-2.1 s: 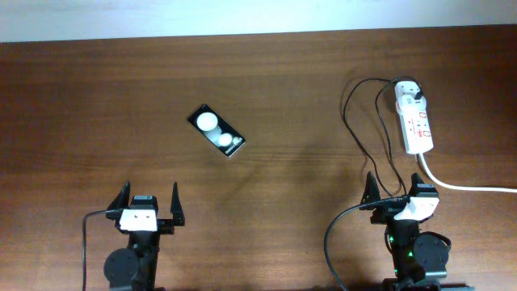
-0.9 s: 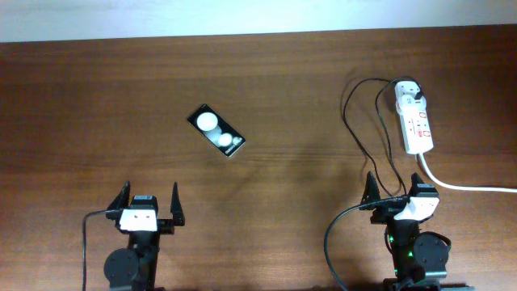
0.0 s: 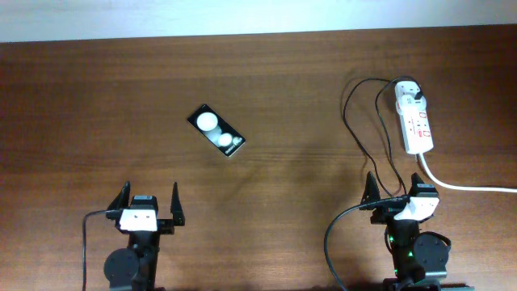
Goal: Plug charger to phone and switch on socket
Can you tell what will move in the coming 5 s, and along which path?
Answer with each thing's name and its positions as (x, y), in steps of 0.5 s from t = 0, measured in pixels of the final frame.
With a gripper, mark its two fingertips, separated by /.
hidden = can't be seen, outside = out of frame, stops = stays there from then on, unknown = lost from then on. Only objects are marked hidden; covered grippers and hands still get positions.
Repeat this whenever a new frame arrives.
robot's left gripper: (130, 184)/(174, 184) (130, 184)/(174, 184) (134, 184)/(177, 186) (143, 199)/(185, 203) (139, 198)/(183, 202) (135, 194)/(180, 198) (141, 191)/(185, 198) (165, 189)/(203, 198) (177, 198)/(211, 207) (171, 194)/(206, 198) (158, 174)/(195, 168)

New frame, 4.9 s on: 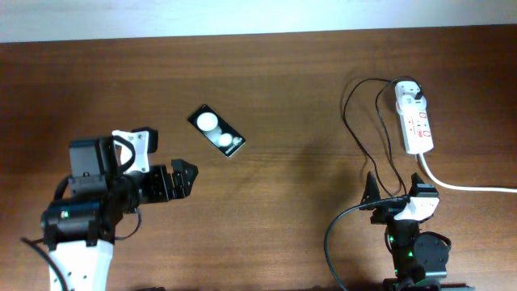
robot's left gripper: (159, 175)/(196, 170) (159, 172)/(198, 168) (160, 177)/(199, 173) (160, 179)/(199, 174) (161, 179)/(200, 174) (173, 161)/(215, 159) (181, 120)/(222, 108) (192, 124)/(228, 110) (195, 129)/(226, 111) (200, 138)/(227, 118) (207, 136)/(228, 121)

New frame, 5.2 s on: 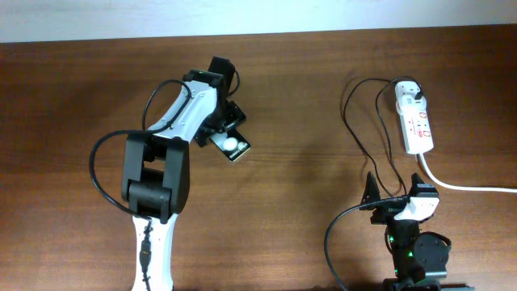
black smartphone: (222, 134) (221, 138) (216, 129) (207, 110) (199, 91) (202, 118) (209, 157) (209, 157) (227, 160) (242, 159) (247, 155)
robot's left gripper: (208, 143)/(235, 126) (212, 146)/(233, 134) (212, 148)/(233, 137) (204, 108)/(230, 99) (188, 82)/(221, 74) (195, 146)/(224, 140) (198, 158)/(226, 152) (197, 159)/(226, 152) (208, 162)/(235, 153) (236, 166)/(259, 152) (239, 160)/(261, 144)

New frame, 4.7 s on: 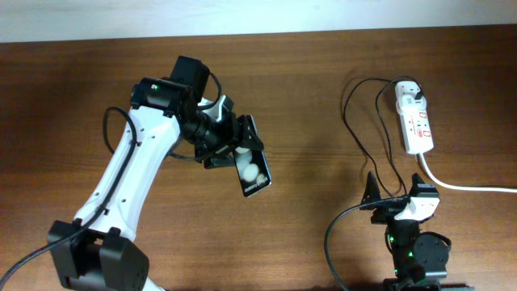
black smartphone: (246, 157) (248, 154) (237, 138) (237, 138) (235, 138) (234, 139) (232, 139) (236, 144) (236, 146) (241, 138) (235, 154)
robot's left gripper: (238, 161)/(261, 147) (239, 158)/(261, 143) (229, 144)/(250, 127) (229, 144)/(250, 127) (225, 144)/(247, 127) (216, 144)/(238, 126) (218, 145)/(237, 123) (226, 147)/(244, 125) (226, 151)/(250, 122) (145, 184)/(187, 167) (198, 201)/(207, 171)
robot's right gripper: (371, 173)/(413, 174) (371, 173)/(413, 174) (371, 173)/(413, 174) (371, 173)/(413, 174) (371, 173)/(413, 174) (341, 187)/(349, 188) (334, 190)/(340, 187) (240, 147)/(263, 144) (242, 144)/(243, 144) (253, 140)/(253, 141) (248, 155)/(248, 155)

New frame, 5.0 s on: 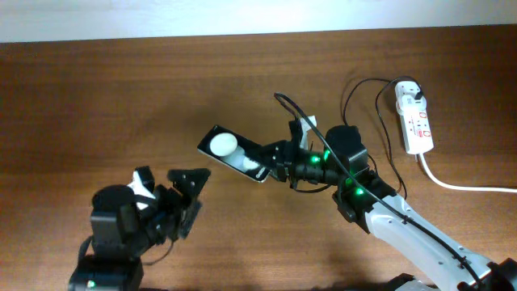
black smartphone: (235, 154) (230, 174) (230, 170) (217, 181) (214, 184) (214, 184) (214, 184) (214, 184) (214, 184) (214, 184) (226, 169)
black charger cable: (376, 132) (376, 132) (376, 132) (376, 132) (376, 133) (369, 140) (365, 144) (362, 148) (368, 150) (372, 154) (377, 166)
robot's left gripper: (198, 201)/(207, 171) (233, 175)/(236, 153) (232, 163)/(232, 163) (216, 176)/(216, 175) (216, 176)/(216, 176) (215, 176)/(216, 176) (215, 176)/(216, 176) (215, 176)/(215, 176) (215, 176)/(215, 176) (215, 176)/(215, 176) (230, 165)/(230, 164)
robot's right gripper: (248, 155)/(248, 155) (240, 173)/(240, 174) (240, 169)/(244, 184) (283, 166)/(317, 176) (331, 86)/(363, 101) (316, 118)/(317, 118) (285, 156)/(318, 152) (299, 100)/(328, 118) (319, 104)/(329, 110) (312, 123)/(312, 123) (314, 143)/(314, 143)

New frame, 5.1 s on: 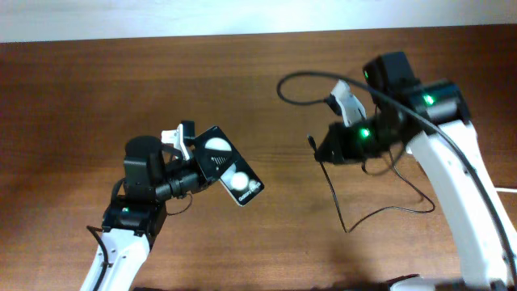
black smartphone: (229, 166) (238, 155) (242, 164) (244, 164) (244, 164) (244, 163) (244, 164) (242, 163) (240, 163) (240, 162) (245, 167)
black charger cable: (378, 168) (373, 188) (370, 197) (369, 199) (369, 199) (368, 198) (368, 198) (366, 198) (364, 196) (358, 195) (349, 194)
robot's left gripper: (234, 156)/(234, 156) (245, 144)/(246, 144) (251, 154)/(251, 154) (252, 152)/(252, 152) (254, 154)/(254, 154) (253, 153)/(254, 153) (254, 155)/(254, 155) (252, 153)/(252, 153) (251, 155)/(251, 155) (250, 153)/(250, 153) (256, 159)/(256, 159)
robot's right gripper: (317, 156)/(317, 156) (306, 231)/(306, 231) (279, 219)/(279, 219) (278, 230)/(278, 229) (278, 227)/(278, 227) (277, 225)/(277, 225) (277, 225)/(277, 225) (273, 221)/(273, 221) (265, 219)/(265, 219) (259, 217)/(259, 217) (294, 224)/(330, 198)

